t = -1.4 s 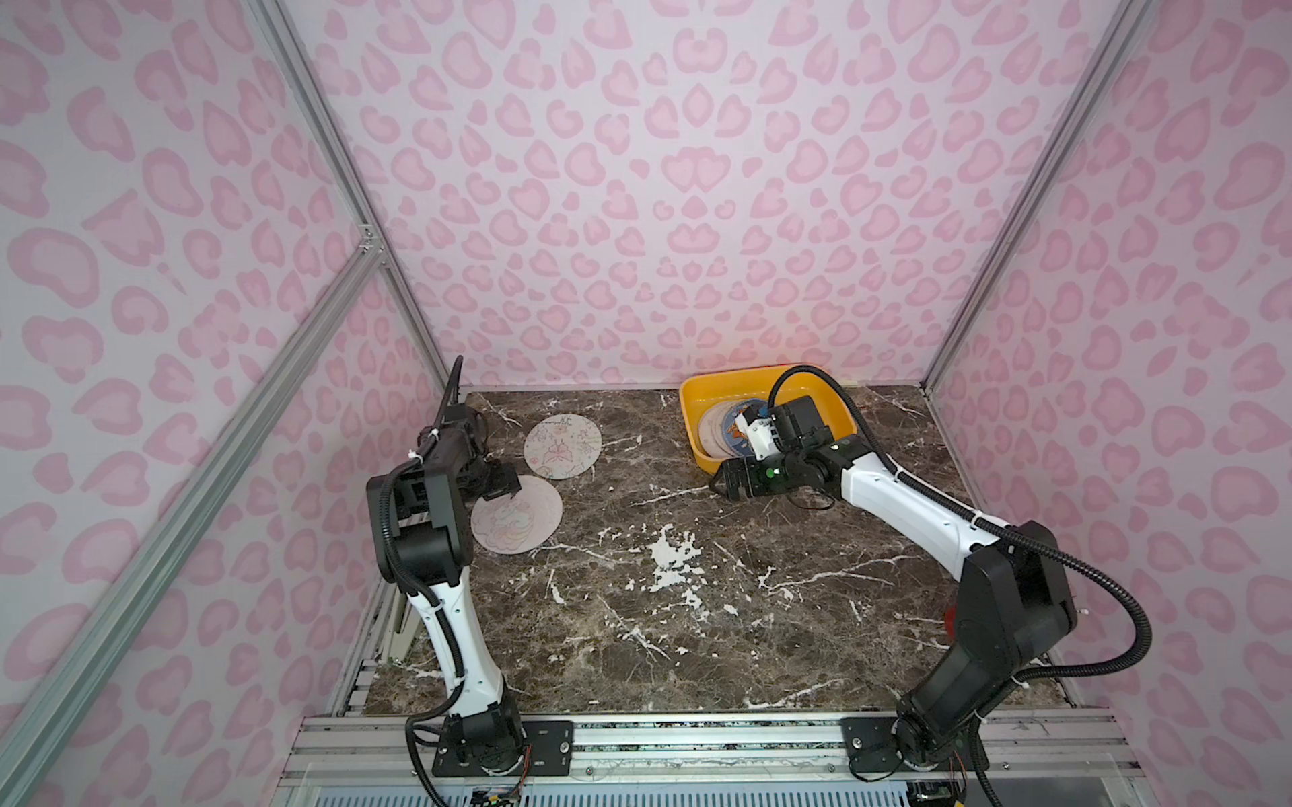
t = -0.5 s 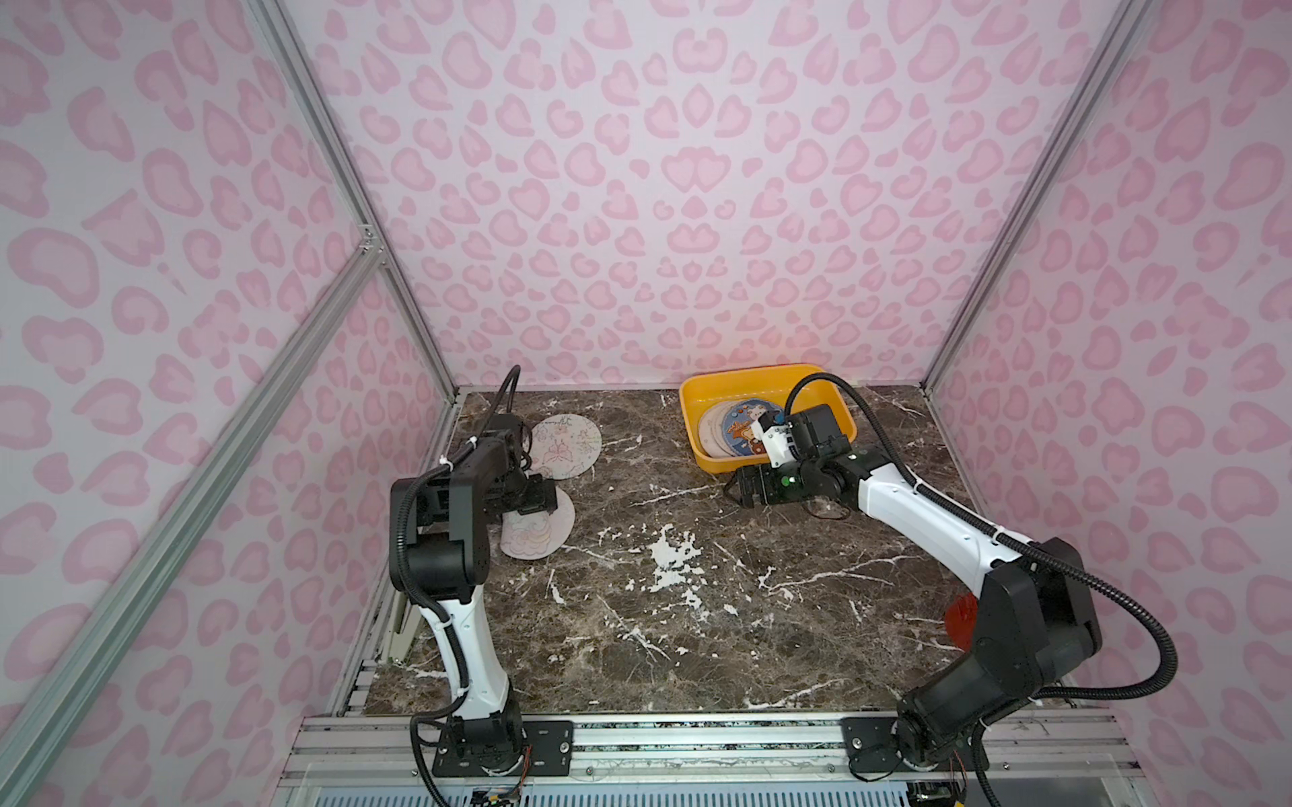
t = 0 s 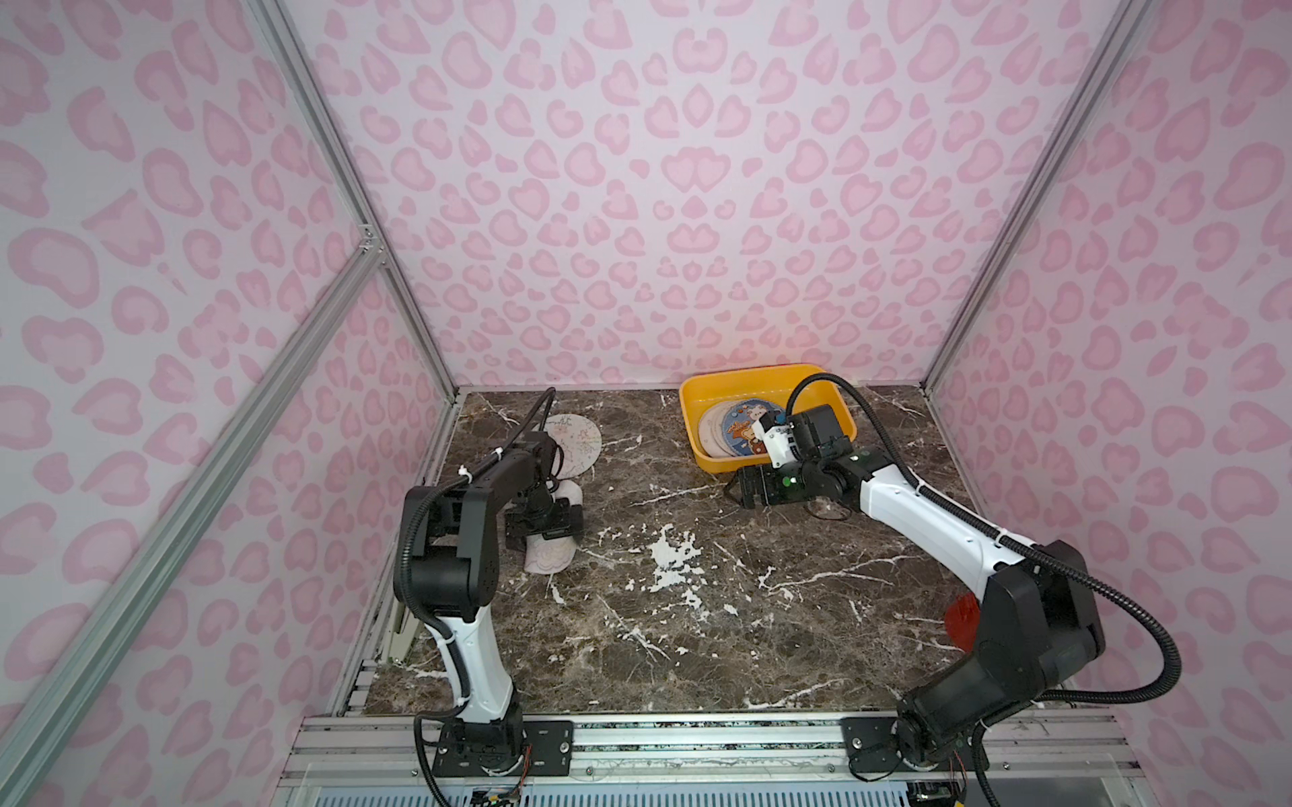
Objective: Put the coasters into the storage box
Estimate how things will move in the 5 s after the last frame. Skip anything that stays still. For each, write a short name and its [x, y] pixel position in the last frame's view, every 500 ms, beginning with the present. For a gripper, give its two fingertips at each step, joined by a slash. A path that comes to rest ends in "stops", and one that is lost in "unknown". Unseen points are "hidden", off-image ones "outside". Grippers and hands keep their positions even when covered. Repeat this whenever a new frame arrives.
pale pink round coaster: [547, 529] [546, 530] [545, 532] [545, 533] [545, 533] [551, 533] [568, 535] [608, 531] [616, 527] stops
robot's left gripper: [529, 550]/[576, 541] [510, 540]/[560, 528] [556, 557]/[605, 550] [520, 522]/[569, 508] [499, 522]/[545, 505] [499, 530]/[542, 514] [524, 544]/[569, 533] [572, 563]/[618, 558] [573, 543]/[621, 536] [561, 522]/[604, 514] [572, 522]/[613, 517]
robot's right gripper: [726, 492]/[765, 487] [728, 490]/[768, 485] [731, 491]/[771, 488] [733, 496]/[772, 493] [733, 495]/[772, 491] [735, 493]/[774, 490] [736, 493]/[776, 489] [732, 496]/[771, 492] [701, 507]/[739, 501] [650, 513]/[684, 506] [642, 524]/[672, 518]

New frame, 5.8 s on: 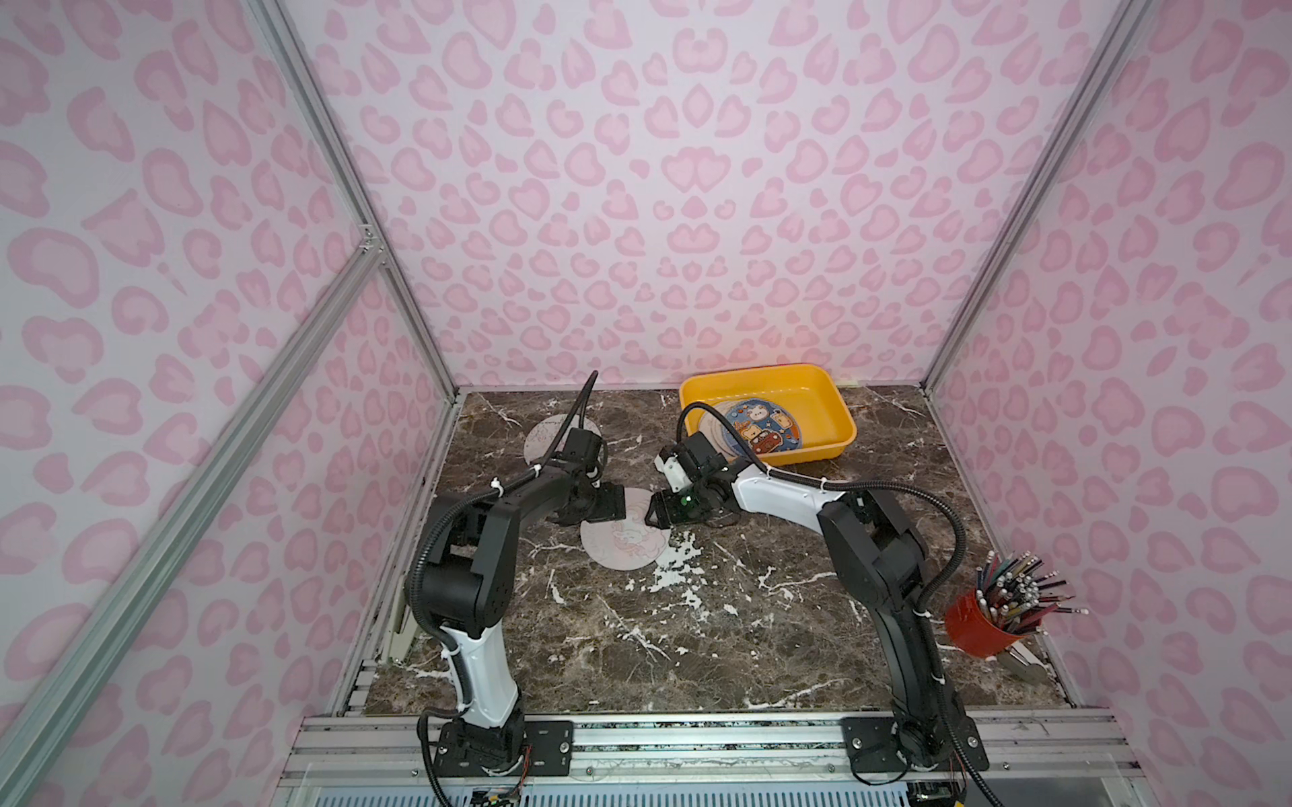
pale pink round coaster: [626, 527] [626, 527] [630, 531] [660, 496] [700, 438] [711, 411] [730, 417] [738, 426] stops
robot's left gripper: [585, 523]/[624, 518] [586, 524]/[625, 518] [589, 525]/[628, 519] [589, 526]/[632, 515] [590, 532]/[633, 520] [591, 534]/[635, 521] [591, 536]/[635, 523] [590, 524]/[634, 512] [562, 479]/[604, 466] [540, 439]/[578, 427] [524, 430]/[563, 418]
robot's right gripper: [647, 523]/[670, 520] [649, 522]/[664, 520] [660, 521]/[661, 521] [676, 492]/[678, 492] [720, 431]/[722, 431] [724, 400]/[725, 400] [751, 415]/[753, 416] [759, 416]/[784, 416] [745, 436]/[777, 435] [719, 465]/[752, 462] [710, 469]/[744, 466]

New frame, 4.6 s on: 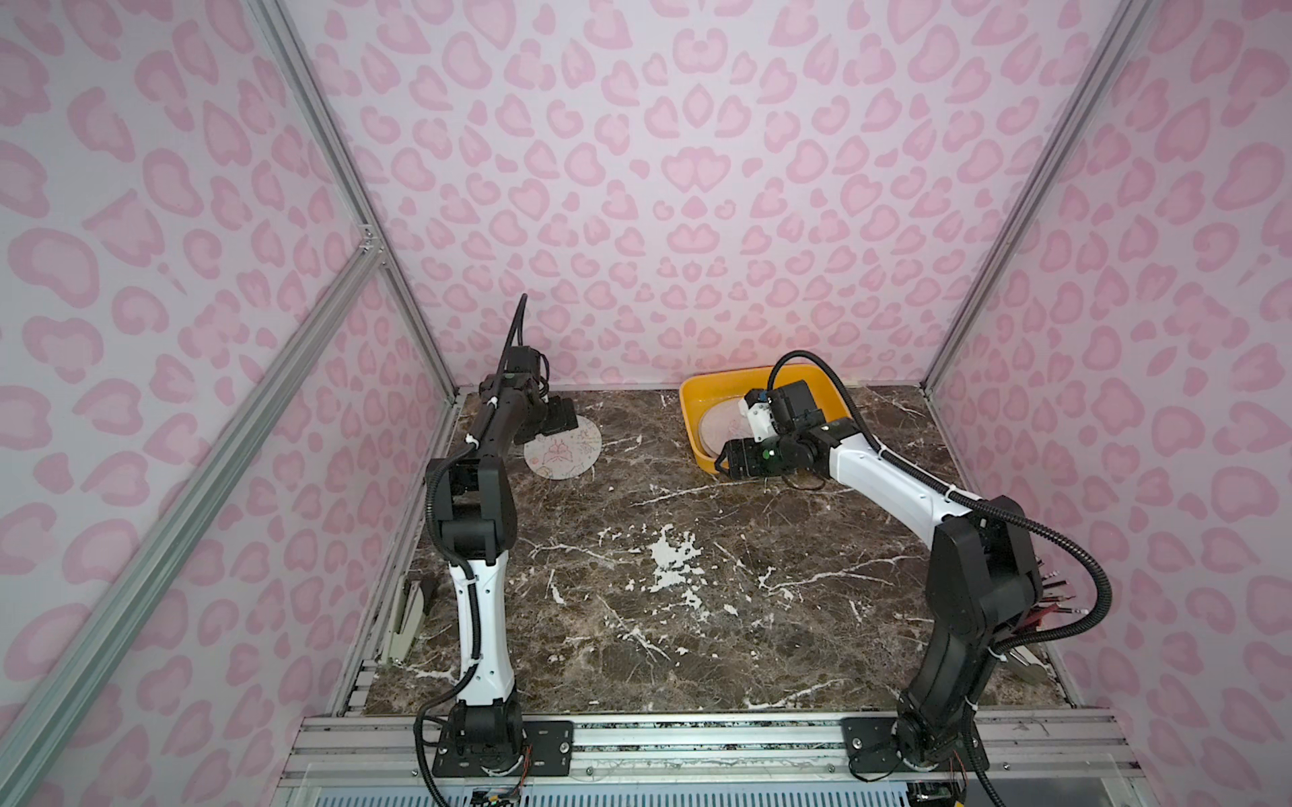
white floral round coaster: [563, 446] [563, 446] [563, 446] [575, 448] [616, 462] [634, 472] [652, 482] [658, 488] [665, 498] [682, 523] [686, 529]
robot's left gripper: [536, 435]/[574, 424] [524, 432]/[563, 421] [528, 436]/[566, 426] [545, 436]/[582, 428] [584, 446]/[621, 442] [615, 470]/[651, 471] [601, 472]/[641, 470] [623, 453]/[660, 454] [643, 462]/[678, 466] [646, 507]/[683, 510] [621, 520]/[662, 519]
robot's right gripper: [717, 465]/[750, 463] [710, 470]/[745, 467] [711, 468]/[745, 466] [708, 468]/[743, 466] [710, 469]/[745, 466] [710, 478]/[746, 475] [674, 502]/[707, 496] [674, 505]/[708, 501] [686, 510]/[720, 507] [703, 514]/[737, 513] [712, 525]/[744, 525]

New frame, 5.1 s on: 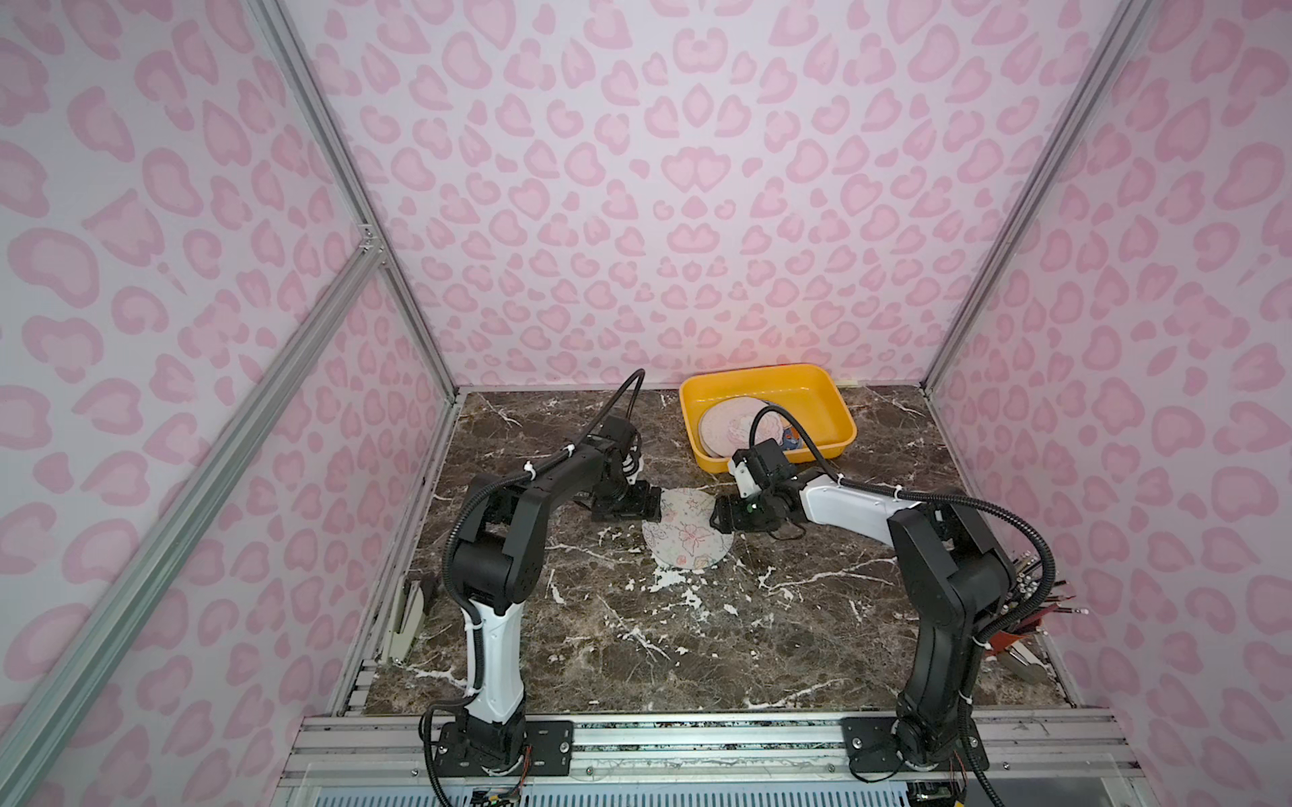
white floral round coaster: [686, 529] [682, 529] [679, 530] [678, 531] [694, 516] [715, 451] [712, 418] [736, 424] stops
robot's left gripper: [621, 521]/[661, 520] [630, 524]/[667, 522] [634, 524]/[671, 522] [635, 524]/[671, 522] [633, 522]/[673, 517] [630, 524]/[672, 519] [627, 525]/[670, 519] [622, 524]/[665, 519] [607, 523]/[651, 518] [545, 515]/[594, 513] [512, 510]/[562, 509]
robot's right gripper: [711, 525]/[742, 524] [703, 525]/[727, 523] [704, 527]/[721, 526] [711, 530]/[713, 530] [718, 506]/[719, 506] [734, 440]/[735, 440] [729, 406]/[730, 405] [761, 422]/[763, 422] [766, 422]/[799, 421] [789, 456]/[834, 453] [828, 480]/[877, 480]

